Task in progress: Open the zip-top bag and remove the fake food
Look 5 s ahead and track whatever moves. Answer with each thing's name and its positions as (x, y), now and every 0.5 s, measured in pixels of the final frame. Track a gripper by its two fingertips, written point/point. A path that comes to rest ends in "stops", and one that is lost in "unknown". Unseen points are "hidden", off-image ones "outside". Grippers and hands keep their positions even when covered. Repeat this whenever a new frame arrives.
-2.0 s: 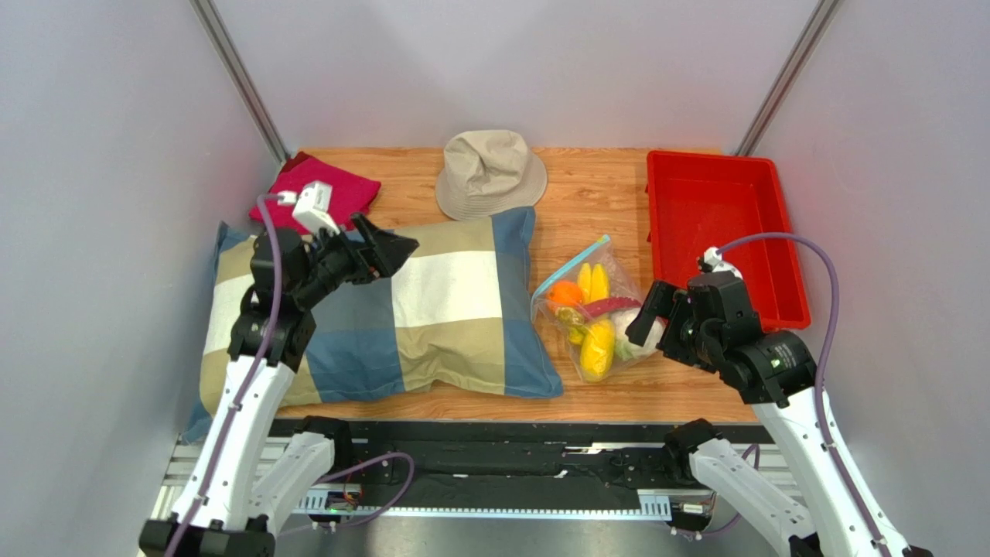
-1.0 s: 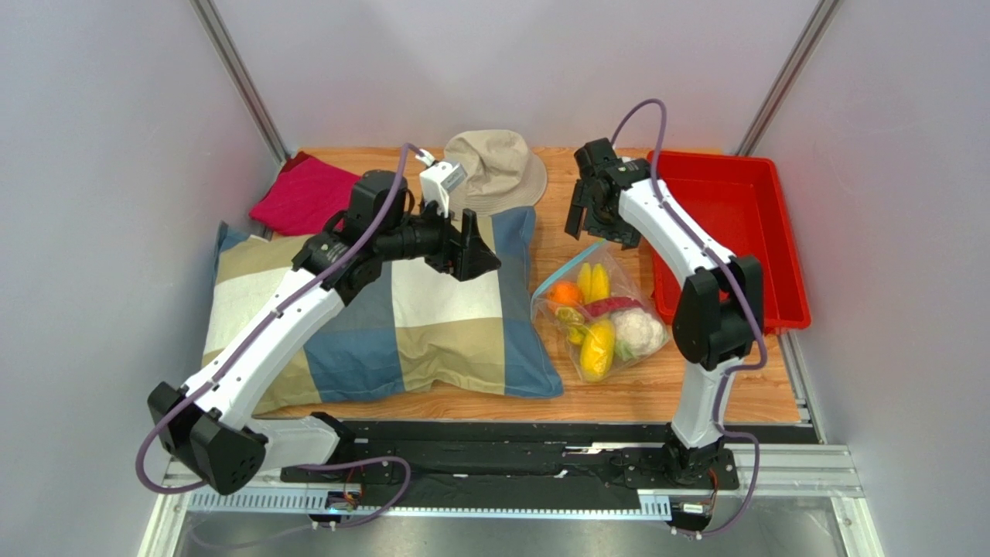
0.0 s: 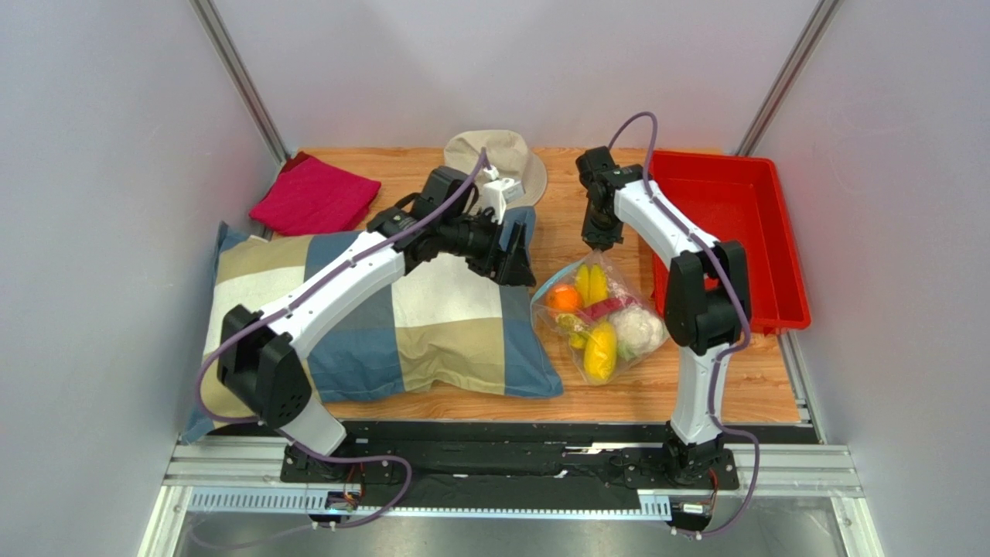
clear zip-top bag with blue seal: (599, 317) (602, 324) (602, 328) (605, 328) (601, 328) (589, 334) (583, 336) (582, 337) stops
fake orange: (565, 300) (572, 321) (577, 331) (578, 334) (572, 335) (567, 346) (563, 351) (563, 353) (560, 354) stops
fake red chili pepper: (609, 308) (609, 320) (611, 324) (615, 330) (611, 333) (602, 335) (597, 336) (596, 336) stops
fake banana bunch: (586, 299) (589, 311) (591, 316) (594, 319) (589, 321) (581, 328) (577, 331) (575, 333) (572, 334) stops
fake yellow mango: (600, 351) (613, 361) (619, 365) (623, 368) (620, 368) (609, 371) (603, 371) stops
fake white cauliflower: (637, 331) (635, 329) (633, 327) (640, 331) (638, 331) (622, 332) (614, 333) stops
robot's left gripper: (513, 271)/(535, 283) (559, 253)/(580, 259) (598, 276)/(608, 279) (597, 282)/(597, 282) (586, 282)/(586, 282) (583, 288)/(583, 288) (580, 293)/(580, 293) (580, 294)/(580, 294) (580, 272)/(586, 276) (591, 266)/(597, 269) (593, 271)/(594, 271)
robot's right gripper: (599, 249)/(599, 249) (603, 252)/(603, 252) (601, 254)/(602, 255) (597, 247)/(633, 261) (593, 278)/(619, 283) (591, 287)/(612, 283) (592, 285)/(609, 280) (591, 276)/(591, 276) (594, 283)/(594, 283) stops

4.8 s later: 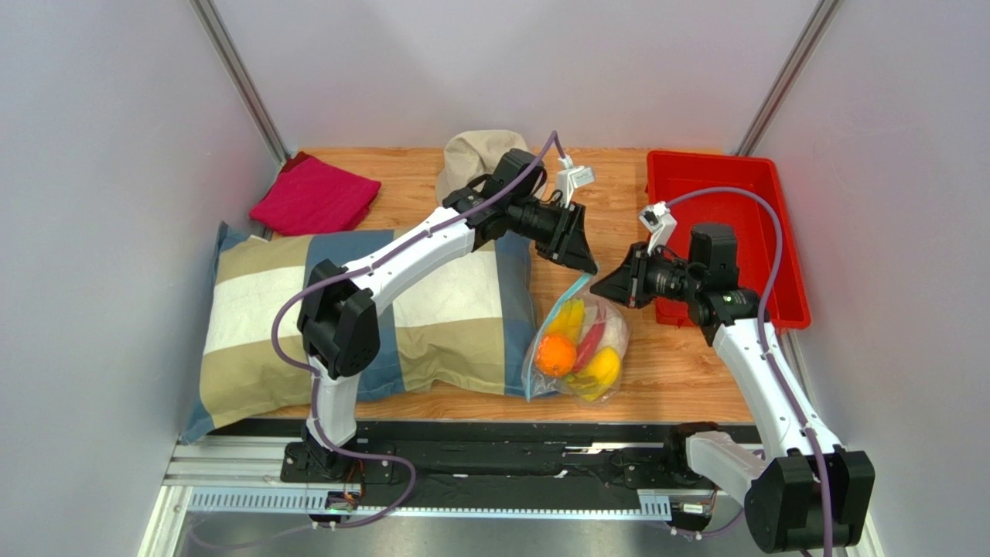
clear zip-top bag with blue seal: (577, 342) (576, 342) (577, 340) (580, 337) (593, 315) (606, 309) stops
fake orange: (555, 354) (554, 353) (555, 353) (558, 349) (574, 332) (590, 328) stops
fake red chili pepper: (589, 340) (588, 339) (590, 338) (593, 336) (605, 319) (616, 311) stops
fake banana bunch: (568, 334) (565, 334) (566, 334) (569, 331) (580, 313) (592, 307) stops
fake yellow mango: (600, 370) (599, 370) (600, 371) (602, 370) (614, 354) (626, 347) stops
fake white cauliflower: (608, 334) (608, 334) (610, 333) (613, 333) (620, 317) (626, 311) stops
robot's left gripper: (591, 268)/(597, 271) (593, 272)/(593, 272) (590, 273)/(590, 273) (582, 277)/(582, 277) (558, 335)/(558, 335) (578, 344)/(578, 344) stops
robot's right gripper: (591, 288)/(591, 288) (583, 288)/(590, 285) (583, 282)/(583, 282) (591, 275)/(591, 275) (595, 246)/(595, 246) (590, 240)/(608, 247) (594, 254)/(615, 261) (596, 246)/(611, 251) (586, 251)/(598, 255) stops

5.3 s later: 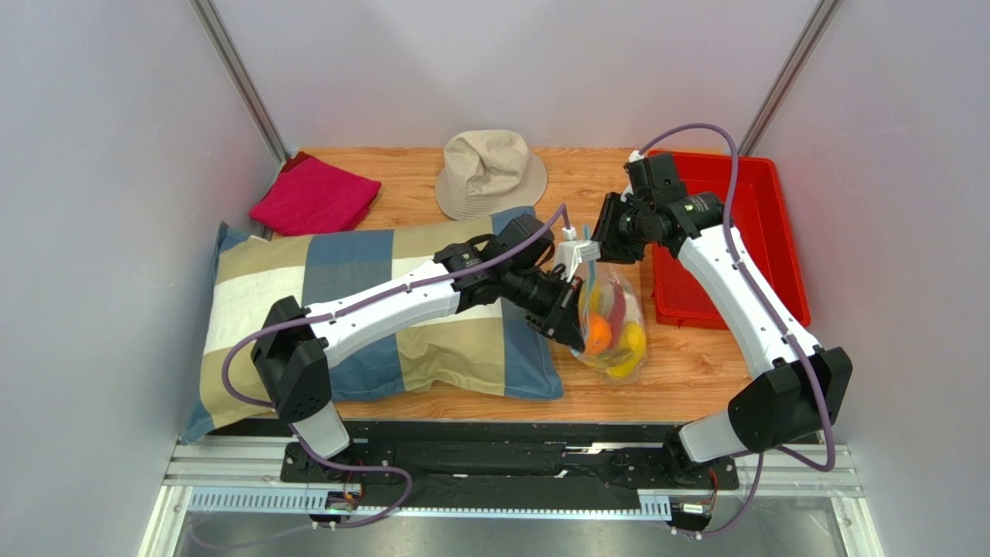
clear zip-top bag with blue seal: (609, 314) (609, 315) (611, 317) (580, 324) (580, 320) (580, 321) (582, 311) (585, 309) (586, 315) stops
fake orange: (592, 333) (592, 334) (592, 338) (569, 342) (568, 344) (570, 344) (581, 338) stops
fake red chili pepper: (617, 313) (616, 313) (616, 316) (600, 322) (600, 322) (599, 322) (588, 313) (585, 309) hidden (597, 304) (597, 305)
fake banana bunch: (596, 311) (596, 312) (594, 315) (562, 317) (562, 317) (562, 319) stops
fake yellow mango: (628, 348) (628, 348) (628, 349) (620, 350) (620, 350) (618, 349) (599, 345) (593, 344) (594, 344) hidden (592, 348)
fake white cauliflower: (626, 311) (626, 311) (624, 312) (617, 313) (617, 313) (612, 314) (575, 312) (565, 312) (573, 314) stops
robot's left gripper: (583, 349)/(583, 349) (583, 349)/(583, 349) (568, 328)/(588, 335) (574, 274)/(583, 275) (520, 277)/(548, 284) (534, 302)/(534, 302) (561, 285)/(561, 285) (570, 282)/(570, 282) (573, 286)/(573, 286) (574, 290)/(574, 290) (573, 294)/(573, 294)
robot's right gripper: (586, 253)/(596, 257) (589, 257)/(595, 259) (586, 267)/(586, 267) (586, 267)/(586, 267) (588, 271)/(588, 271) (586, 274)/(594, 277) (583, 277)/(598, 281) (576, 308)/(590, 311) (576, 343)/(614, 351) (587, 318)/(587, 318) (580, 293)/(581, 293)

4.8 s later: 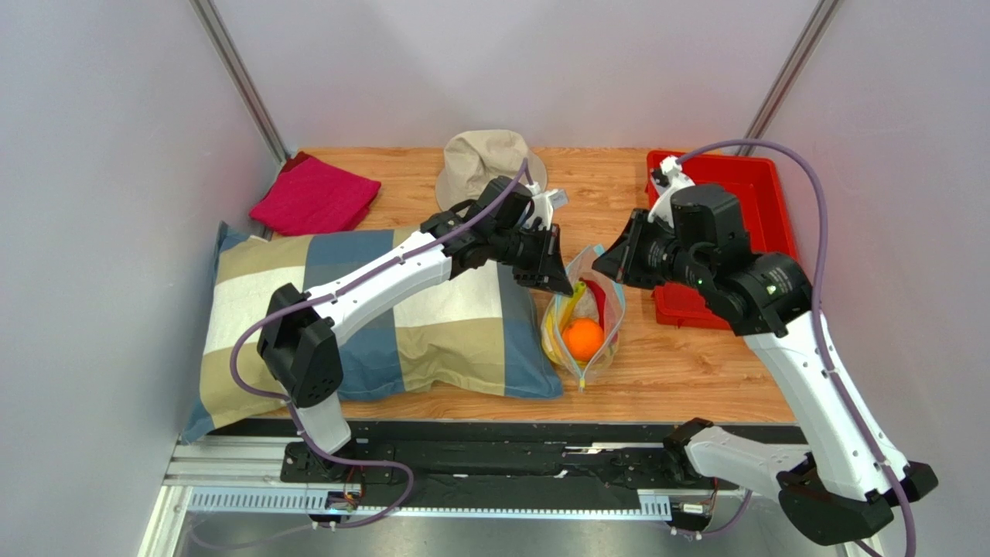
fake orange: (583, 339) (586, 339) (583, 343) (583, 327) (646, 291) (691, 275) (688, 299) hidden hidden hidden (693, 299)
fake banana bunch: (565, 323) (565, 326) (563, 336) (563, 337) (564, 339) (566, 341) (568, 342) stops
robot's right gripper: (594, 266)/(594, 266) (577, 325)/(597, 328) (567, 338)/(601, 341) (569, 326)/(598, 329) (650, 232)/(683, 245) (680, 267)/(707, 283) (678, 275)/(716, 295) (626, 292)/(644, 295) (583, 323)/(585, 323) (585, 320)/(592, 319) (595, 327)/(613, 324)

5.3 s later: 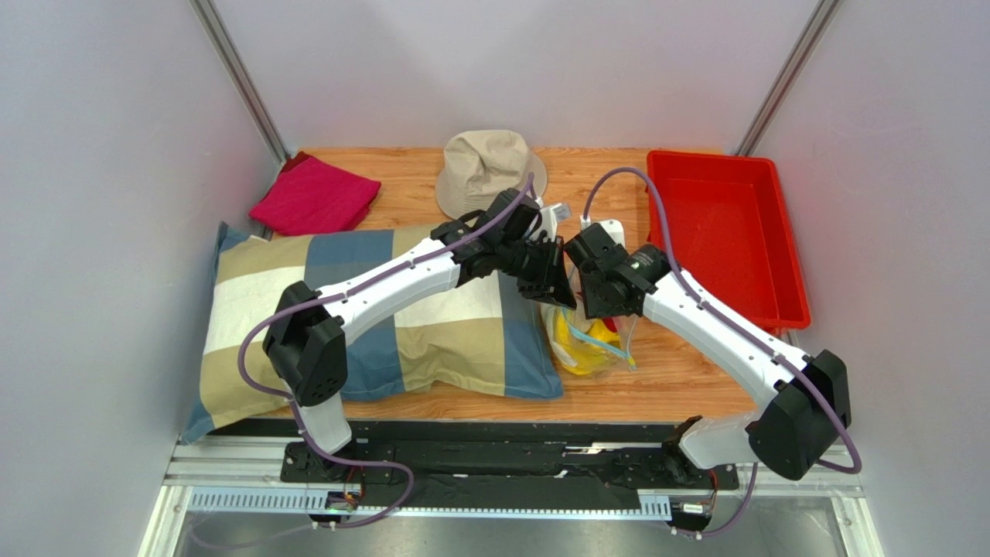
clear zip-top bag with blue seal: (588, 323) (587, 322) (587, 320) (589, 317) (589, 306) (587, 303) (585, 314) (583, 314) (583, 314) (585, 314) (595, 314)
fake red chili pepper: (605, 311) (607, 310) (606, 306) (602, 303) (598, 299) (600, 287) (647, 256) (695, 246) (688, 261) (668, 260) hidden
robot's right gripper: (598, 310)/(615, 307) (593, 317)/(611, 313) (599, 313)/(627, 308) (608, 319)/(619, 316) (584, 308)/(598, 309) (601, 328)/(614, 330) (637, 285)/(650, 288) (697, 280)/(708, 288) (690, 281)/(705, 290) (649, 263)/(695, 280) (614, 290)/(630, 297)

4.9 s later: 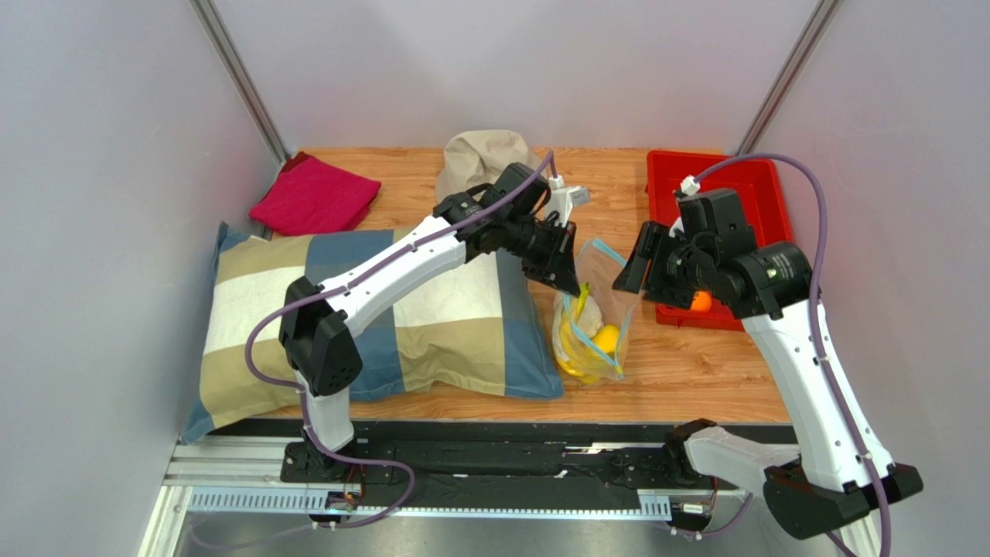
fake banana bunch: (575, 336) (582, 339) (585, 339) (589, 331) (592, 315) (598, 286) (601, 258) (637, 244) (696, 263) (704, 255) hidden
robot's right gripper: (618, 284)/(644, 293) (582, 296)/(599, 305) (572, 305)/(595, 314) (581, 306)/(588, 308) (586, 293)/(593, 294) (601, 274)/(608, 275) (607, 252)/(613, 254) (665, 152)/(672, 157) (701, 225)/(707, 230) (696, 239)/(731, 260) (636, 269)/(679, 283)

